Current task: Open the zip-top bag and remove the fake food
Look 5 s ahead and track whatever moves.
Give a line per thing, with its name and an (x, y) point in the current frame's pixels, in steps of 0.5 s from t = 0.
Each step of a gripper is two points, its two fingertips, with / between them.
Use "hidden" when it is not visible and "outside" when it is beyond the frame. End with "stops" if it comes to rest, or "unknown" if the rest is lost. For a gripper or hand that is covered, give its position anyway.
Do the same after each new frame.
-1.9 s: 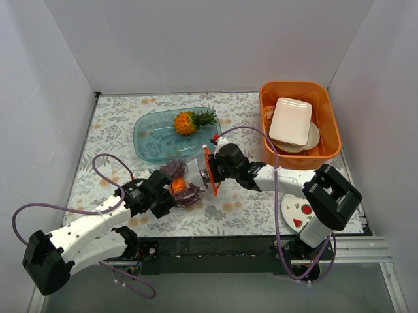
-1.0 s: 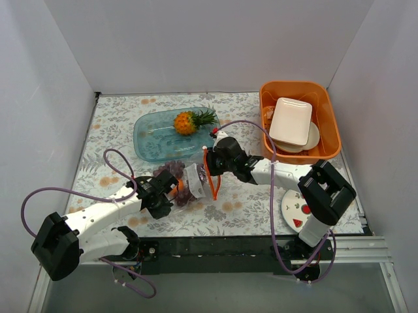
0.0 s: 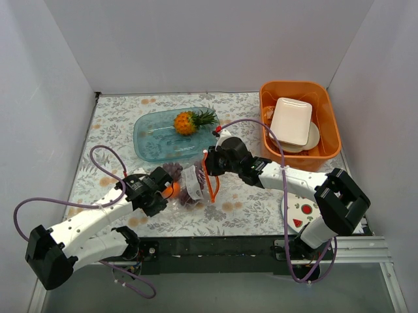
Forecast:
clear zip-top bag with orange zipper: (184, 183) (184, 184) (184, 184) (183, 185) (178, 185) (174, 189) stops
bunch of dark red grapes: (192, 185) (192, 184) (193, 183) (196, 181) (202, 173) (199, 168) (191, 150) (180, 137) (175, 137) stops
bunch of dark red grapes: (167, 173) (168, 173) (168, 174) (168, 175) hidden hidden hidden (160, 182) stops
fake orange: (171, 190) (171, 189) (172, 189) (171, 189) (164, 193) (160, 202) (158, 205) stops
robot's left gripper: (158, 211)/(161, 209) (152, 207)/(167, 197) (161, 186)/(179, 177) (178, 164)/(184, 159) (173, 175)/(175, 172) (167, 188)/(170, 185) (168, 189)/(171, 186) (168, 189)/(170, 186) (168, 186)/(171, 183) (167, 178)/(173, 172) (154, 176)/(165, 165)
robot's right gripper: (200, 168)/(201, 168) (199, 170)/(200, 170) (200, 169)/(201, 169) (204, 165)/(205, 165) (208, 164)/(208, 164) (203, 158)/(203, 158) (193, 137)/(193, 137) (178, 121)/(178, 121) (167, 127)/(178, 123) (192, 140)/(196, 138) (194, 183)/(195, 182)

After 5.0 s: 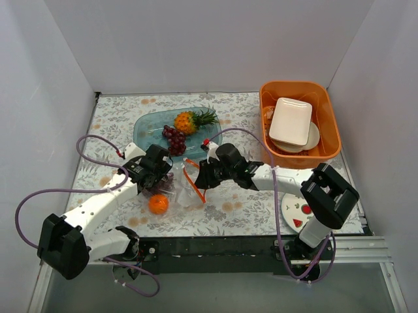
clear zip-top bag with orange zipper: (174, 189) (176, 190) (179, 190) (183, 191) (186, 190) (187, 187) (189, 187) (192, 187) (194, 186) stops
bunch of dark red grapes: (161, 184) (162, 184) (166, 184) (172, 184) (176, 183) (177, 182) (178, 182) (179, 183) (181, 183) stops
fake orange: (158, 205) (158, 205) (162, 204) (166, 205) (170, 204) (172, 203) (174, 203) (177, 204) (179, 205) stops
robot's left gripper: (153, 178)/(163, 167) (143, 182)/(153, 171) (151, 183)/(159, 176) (159, 183)/(167, 176) (162, 178)/(174, 171) (163, 170)/(177, 163) (164, 176)/(175, 170) (165, 180)/(173, 176) (167, 181)/(174, 177) stops
robot's right gripper: (194, 186)/(196, 185) (198, 204)/(200, 203) (190, 194)/(193, 192) (187, 192)/(191, 189) (201, 201)/(205, 198) (188, 189)/(192, 186) (191, 183)/(195, 181) (195, 180)/(200, 179) (200, 181)/(203, 181) (198, 179)/(199, 179) (199, 178)/(202, 178)

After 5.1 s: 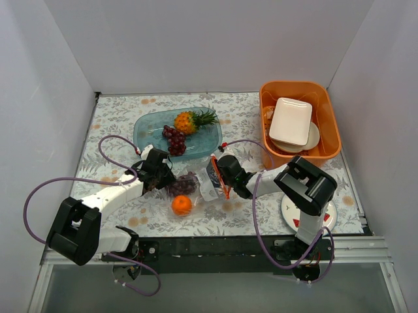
clear zip-top bag with orange zipper: (196, 186) (196, 186) (196, 186) (195, 186) (194, 186) (197, 185) (195, 185) (190, 184) (187, 182) stops
bunch of dark red grapes: (182, 185) (182, 185) (182, 185) (181, 185) (179, 187) (184, 186) (185, 185) (187, 183) (191, 182) (199, 178) (205, 172)
robot's left gripper: (169, 182)/(174, 179) (169, 182)/(174, 179) (169, 182)/(174, 179) (169, 183)/(174, 179) (164, 185)/(173, 179) (160, 188)/(173, 179) (164, 181)/(173, 174) (169, 174)/(170, 174) (158, 178)/(159, 177) (153, 175)/(154, 174) (152, 178)/(153, 177)
robot's right gripper: (198, 178)/(202, 178) (196, 178)/(199, 178) (196, 178)/(198, 179) (197, 179)/(197, 179) (199, 177)/(199, 177) (203, 175)/(203, 175) (200, 177)/(200, 177) (198, 178)/(198, 178) (197, 173)/(197, 173) (200, 166)/(200, 166) (207, 158)/(207, 158)

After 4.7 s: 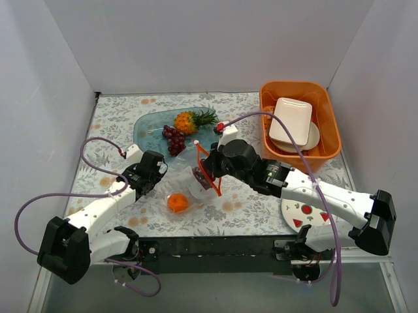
clear zip-top bag with orange zipper: (187, 181) (188, 181) (189, 181) (191, 181) (193, 181) (196, 183) (197, 185) (195, 184) (194, 183) (193, 184) (192, 188)
bunch of dark red grapes: (202, 175) (208, 170) (211, 162) (214, 152) (211, 126) (183, 122) (162, 133) (163, 146) stops
robot's left gripper: (153, 175)/(154, 175) (152, 179)/(153, 179) (150, 179)/(151, 178) (151, 178)/(152, 178) (152, 179)/(153, 178) (160, 176)/(161, 176) (161, 172)/(162, 171) (158, 171)/(159, 170) (158, 168)/(159, 168) (159, 167)/(160, 167) (162, 166)/(163, 165)
robot's right gripper: (204, 162)/(204, 162) (210, 157)/(210, 157) (210, 146)/(210, 146) (214, 138)/(214, 138) (213, 108)/(213, 108) (176, 105)/(176, 105) (160, 116)/(164, 114) (196, 123)/(200, 122) (235, 173)/(237, 173) (224, 183)/(226, 182) (215, 185)/(217, 185)

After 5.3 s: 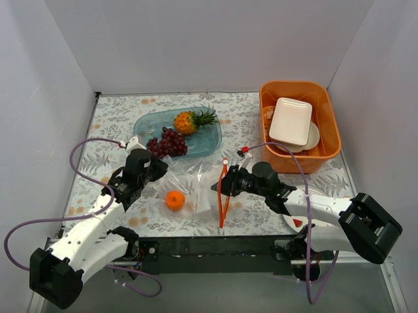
clear zip-top bag with orange zipper: (192, 191) (191, 189) (190, 198) (187, 194) (188, 194) (189, 192) (188, 192) (185, 190) stops
fake orange: (174, 200) (173, 192) (173, 203) (171, 207) (170, 207) (175, 203) (183, 197) (185, 194) stops
robot's left gripper: (166, 165)/(167, 164) (169, 160)/(170, 159) (169, 173)/(170, 172) (147, 172)/(155, 165) (156, 200)/(159, 197) (165, 202)/(166, 200) (163, 205)/(164, 204) (168, 193)/(169, 193) (165, 187)/(172, 179) (174, 187)/(175, 186) (173, 196)/(173, 195)
robot's right gripper: (211, 187)/(213, 186) (209, 194)/(210, 194) (204, 200)/(207, 199) (204, 197)/(207, 197) (204, 199)/(207, 199) (198, 200)/(202, 199) (188, 200)/(194, 198) (186, 197)/(195, 194) (187, 198)/(196, 195) (187, 197)/(197, 194) (183, 195)/(194, 192)

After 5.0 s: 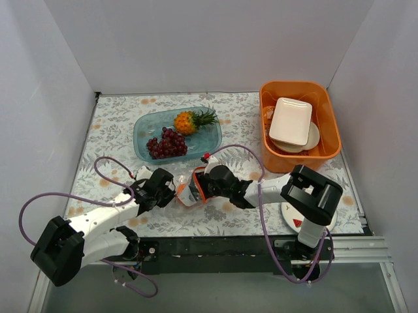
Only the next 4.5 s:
clear zip-top bag with orange zipper: (183, 190) (182, 190) (181, 190) (178, 189) (177, 190) (179, 191) (180, 193) (184, 198) (191, 203) (193, 206)
fake orange: (185, 192) (184, 191) (185, 190) (185, 189) (186, 190) (189, 192) (196, 192) (213, 194) (213, 155) (204, 137)
robot's left gripper: (173, 196)/(173, 195) (171, 196)/(172, 195) (171, 186)/(172, 185) (175, 187)/(176, 187) (175, 191)/(175, 190) (173, 193)/(174, 192) (166, 194)/(167, 194) (163, 195)/(164, 194) (162, 192)/(163, 191) (165, 178)/(168, 175)
robot's right gripper: (183, 195)/(194, 192) (182, 194)/(194, 190) (182, 193)/(195, 189) (180, 192)/(192, 187) (179, 199)/(193, 192) (181, 201)/(194, 193) (187, 197)/(200, 189) (206, 198)/(220, 189) (207, 161)/(222, 154) (194, 136)/(208, 133)

